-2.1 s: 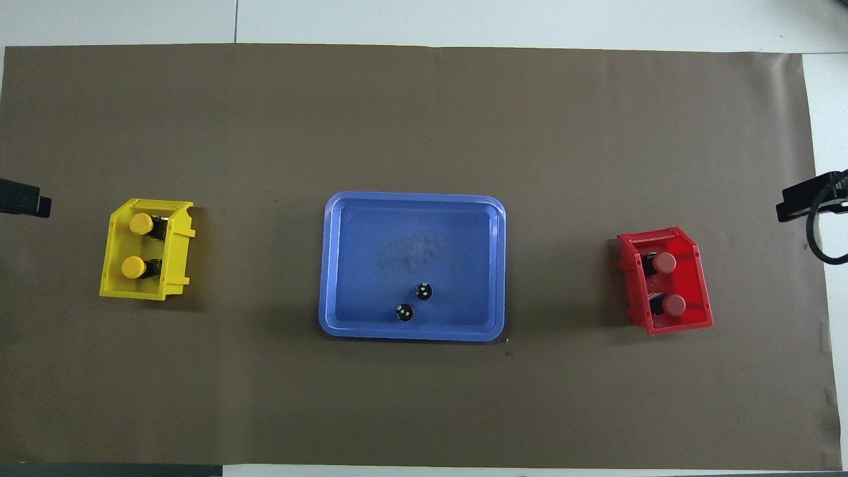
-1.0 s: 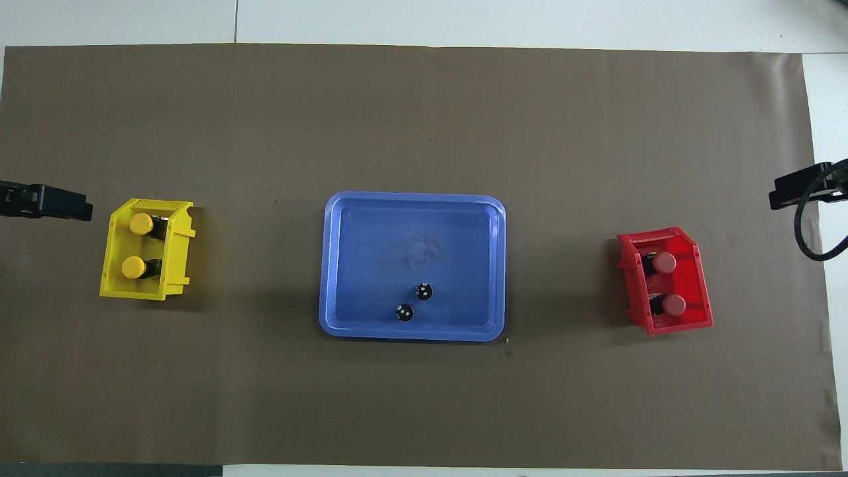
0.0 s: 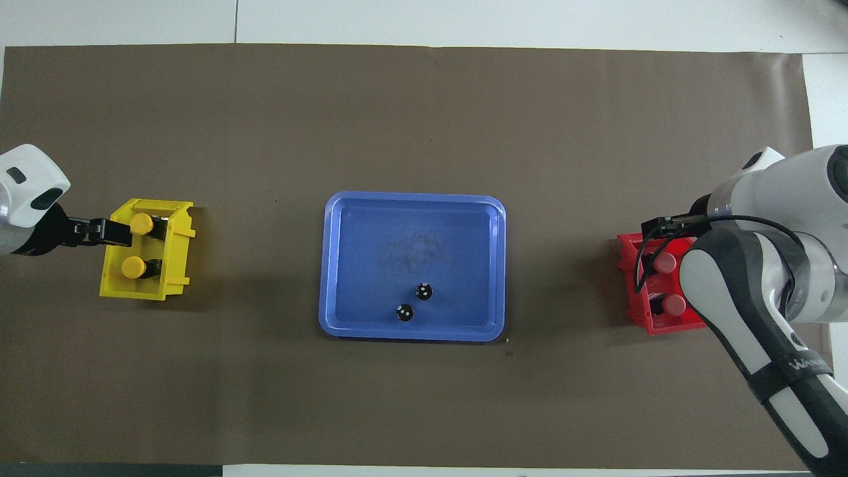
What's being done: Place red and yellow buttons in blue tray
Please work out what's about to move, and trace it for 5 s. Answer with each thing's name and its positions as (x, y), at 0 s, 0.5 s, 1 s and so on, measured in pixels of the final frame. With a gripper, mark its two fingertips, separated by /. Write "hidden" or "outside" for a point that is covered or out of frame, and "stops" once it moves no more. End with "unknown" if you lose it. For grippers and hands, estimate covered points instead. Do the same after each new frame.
yellow button: (140, 268) (140, 268) (140, 268) (140, 268) (140, 268) (140, 266) (137, 255) (157, 238) (250, 236) (320, 238) (337, 236)
red button: (659, 262) (659, 262) (659, 262) (659, 262) (660, 260) (666, 245) (628, 221) (506, 227) (461, 229) hidden (423, 232)
robot's left gripper: (125, 238)/(71, 238) (131, 245)/(91, 246) (136, 253)/(98, 254) (146, 259)/(109, 260) (150, 260)/(116, 261) (146, 260)/(123, 261) (125, 245)/(100, 247) (159, 225)/(133, 230) (263, 218)/(240, 224) (328, 227)/(305, 233) (342, 222)/(319, 228)
robot's right gripper: (691, 229)/(648, 233) (684, 244)/(646, 247) (681, 254)/(646, 256) (676, 256)/(645, 259) (669, 256)/(648, 259) (691, 239)/(668, 242) (636, 210)/(611, 212) (508, 221)/(484, 220) (461, 223)/(438, 222) (434, 224)/(412, 223) (451, 222)/(412, 219)

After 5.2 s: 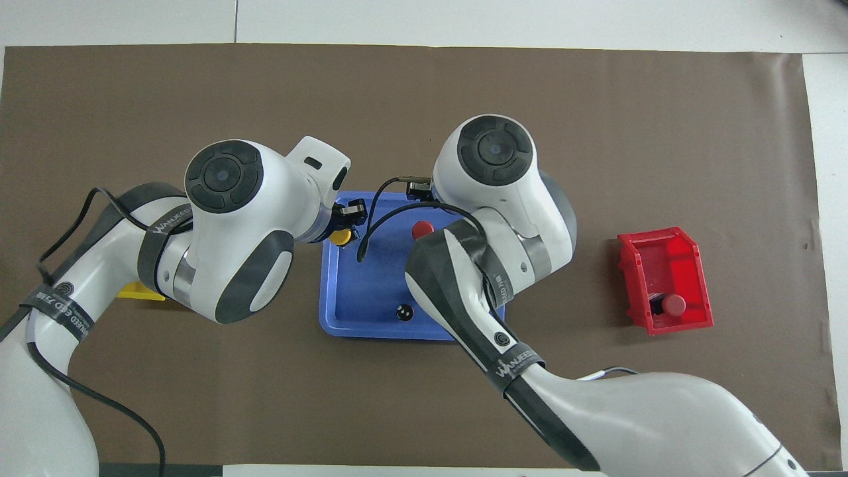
yellow button: (343, 236) (370, 237) (385, 238) stops
robot's left gripper: (348, 223)/(325, 229) (376, 224)/(354, 230) (387, 224)/(366, 231) (395, 229)/(374, 235) (395, 225)/(371, 233) (394, 211)/(359, 224) (306, 191)/(253, 200) (196, 178)/(139, 184) (142, 191)/(93, 201) (153, 215)/(111, 223) (152, 214)/(116, 222)
robot's right gripper: (470, 200)/(429, 195) (586, 161)/(543, 160) (639, 195)/(598, 201) (689, 230)/(649, 238) (681, 240)/(643, 248) (691, 259)/(654, 265) (686, 276)/(651, 282) (684, 286)/(650, 291) (690, 288)/(656, 295) (690, 296)/(658, 301) (687, 302)/(656, 308)

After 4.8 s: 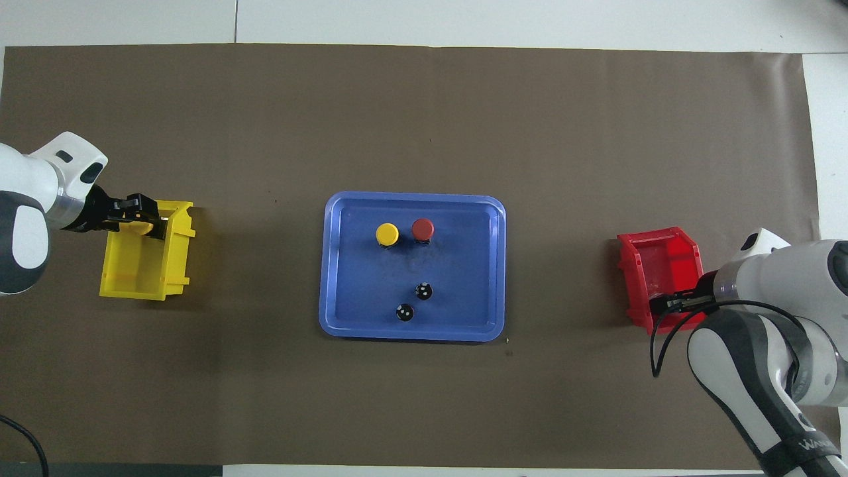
yellow button: (148, 225) (148, 225) (148, 225) (145, 226) (155, 225) (253, 218) (316, 221) (349, 227) stops
red button: (668, 305) (668, 304) (672, 281) (651, 225) hidden hidden hidden (473, 236) stops
robot's left gripper: (153, 216)/(114, 224) (152, 214)/(118, 220) (154, 216)/(121, 223) (150, 218)/(128, 223) (130, 211)/(105, 216) (263, 200)/(238, 209) (332, 211)/(310, 220) (350, 211)/(330, 221) (360, 214)/(340, 224) (354, 199)/(312, 215) (287, 179)/(230, 192)
robot's right gripper: (689, 298)/(657, 304) (680, 304)/(661, 307) (690, 276)/(669, 281) (630, 216)/(606, 218) (534, 207)/(512, 207) (487, 232)/(466, 232) (487, 236)/(462, 236) (532, 201)/(478, 198) (712, 174)/(645, 163) outside/(794, 190) outside/(810, 205)

